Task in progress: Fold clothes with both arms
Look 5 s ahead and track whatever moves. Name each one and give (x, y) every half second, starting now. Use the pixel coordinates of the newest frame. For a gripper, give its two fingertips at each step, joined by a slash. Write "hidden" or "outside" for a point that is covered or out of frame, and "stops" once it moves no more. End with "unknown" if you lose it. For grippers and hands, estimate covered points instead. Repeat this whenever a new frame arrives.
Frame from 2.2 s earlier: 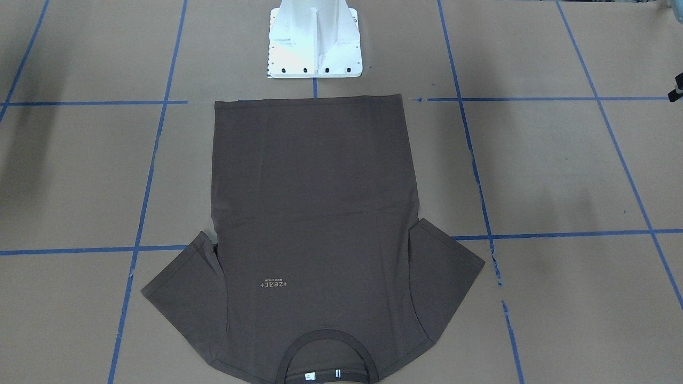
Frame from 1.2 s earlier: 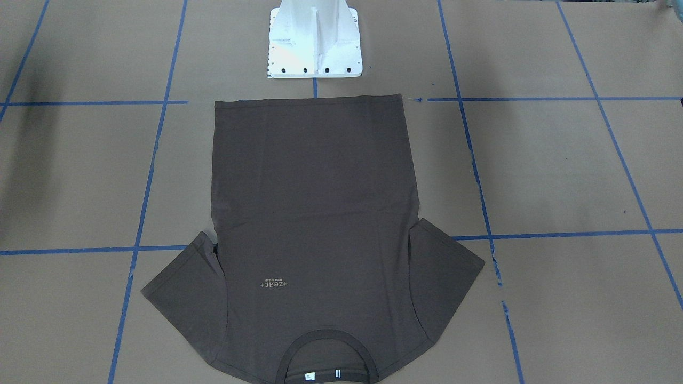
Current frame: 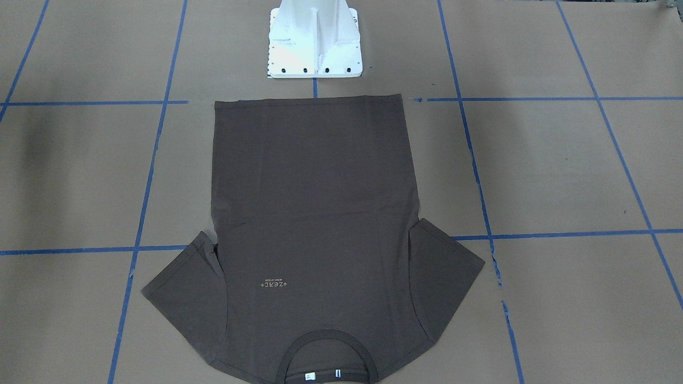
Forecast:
robot's right gripper: outside outside (67, 273)/(20, 284) (147, 287)/(114, 292) (157, 290)/(127, 295) (160, 291)/(133, 294) (161, 291)/(134, 294) (163, 291)/(136, 294) (165, 290)/(138, 293) (161, 292)/(145, 294) (162, 295)/(161, 295)

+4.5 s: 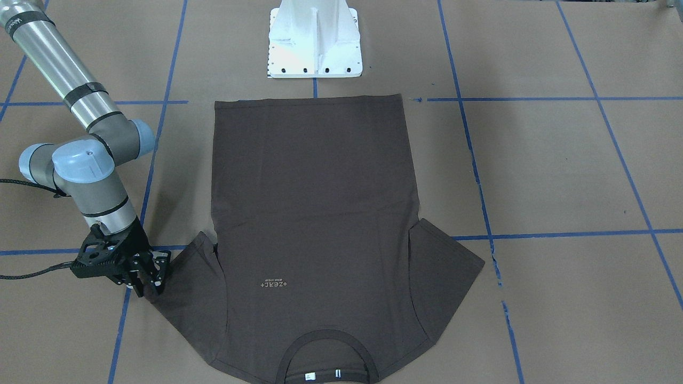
robot's left gripper: outside outside outside outside outside outside (649, 176)/(601, 161) (552, 210)/(524, 207) (514, 256)/(499, 256) (496, 267)/(481, 267) (488, 264)/(473, 264)
robot's right gripper: (161, 292)/(145, 294) (163, 295)/(162, 295) (197, 298)/(196, 298) (250, 283)/(249, 283) (268, 277)/(254, 278) (275, 271)/(227, 273) (183, 258)/(129, 269) (113, 249)/(57, 265) (106, 249)/(50, 265) stops

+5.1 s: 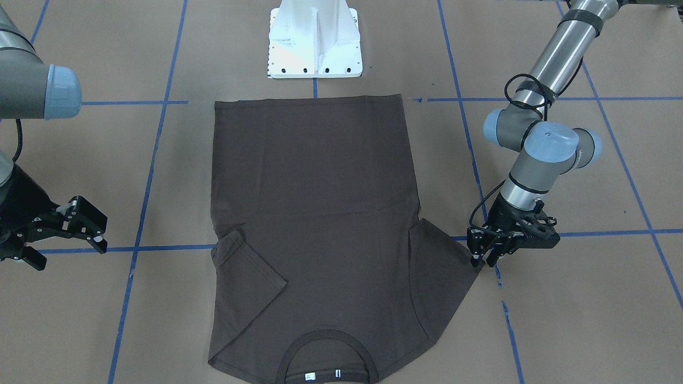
robot's left gripper: (488, 264)/(473, 264) (486, 264)/(473, 264) (476, 264)/(476, 264) (451, 262)/(450, 262) (395, 250)/(395, 250) (388, 252)/(381, 253) (412, 231)/(373, 231) (416, 173)/(379, 167) (403, 116)/(370, 112) (408, 99)/(384, 98) (405, 95)/(391, 95)
robot's right gripper: (104, 249)/(48, 265) (103, 249)/(47, 265) (103, 249)/(47, 265) (102, 249)/(46, 264) (102, 249)/(46, 264) (102, 249)/(47, 264) (133, 228)/(81, 242) (215, 170)/(172, 178) (238, 109)/(201, 115) (236, 92)/(201, 97) (240, 89)/(205, 95)

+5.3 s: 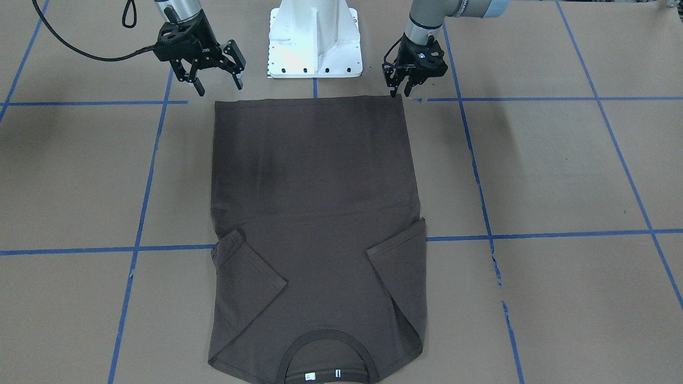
robot's left gripper: (405, 95)/(392, 96) (405, 96)/(393, 97) (404, 96)/(393, 97) (404, 97)/(393, 97) (401, 97)/(395, 98) (398, 97)/(398, 97) (397, 96)/(397, 96) (396, 97)/(396, 97) (395, 96)/(394, 96) stops
robot's right gripper: (240, 89)/(205, 95) (239, 89)/(205, 95) (239, 89)/(204, 96) (239, 89)/(204, 96) (239, 89)/(204, 96) (238, 90)/(204, 96) (224, 101)/(201, 101) (224, 104)/(206, 104) (225, 106)/(207, 105) (225, 109)/(207, 109) (225, 110)/(211, 110)

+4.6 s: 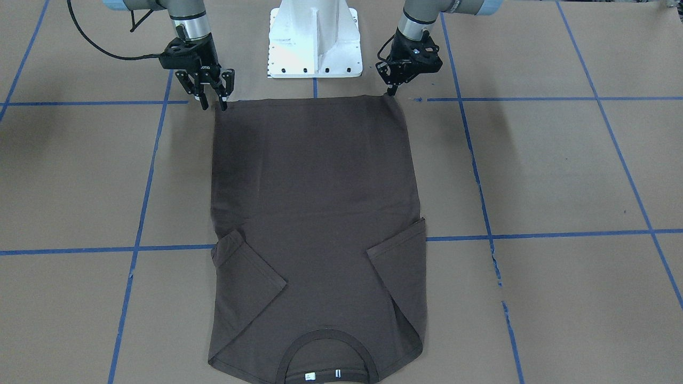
robot's right gripper: (225, 110)/(208, 110) (226, 110)/(211, 109) (227, 111)/(212, 111) (228, 112)/(214, 111) (225, 112)/(217, 112) (220, 112)/(216, 112) (224, 110)/(206, 109) (224, 108)/(207, 107) (224, 108)/(210, 107) (220, 107)/(220, 107) (221, 105)/(220, 105)

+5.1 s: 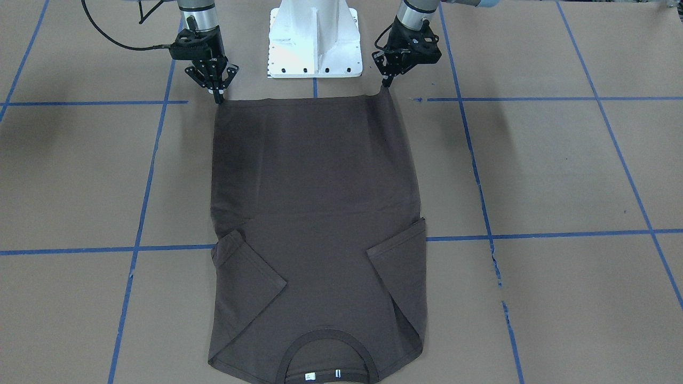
dark brown T-shirt: (317, 239) (318, 189) (320, 181) (322, 197) (325, 213) (327, 219) stops
robot's left gripper: (385, 85)/(385, 85) (390, 22)/(390, 22) (401, 12)/(400, 12) (429, 75)/(428, 75) (443, 142)/(443, 142) (447, 203)/(447, 203) (447, 232)/(446, 232) (446, 236)/(446, 236) (447, 235)/(441, 235) (457, 205)/(419, 204) (443, 164)/(409, 163)
robot's right gripper: (220, 102)/(220, 102) (212, 52)/(211, 52) (206, 33)/(206, 33) (205, 89)/(204, 89) (203, 181)/(202, 181) (221, 237)/(221, 237) (222, 252)/(222, 252) (219, 254)/(219, 254) (225, 256)/(215, 254) (244, 251)/(204, 247) (252, 241)/(209, 240)

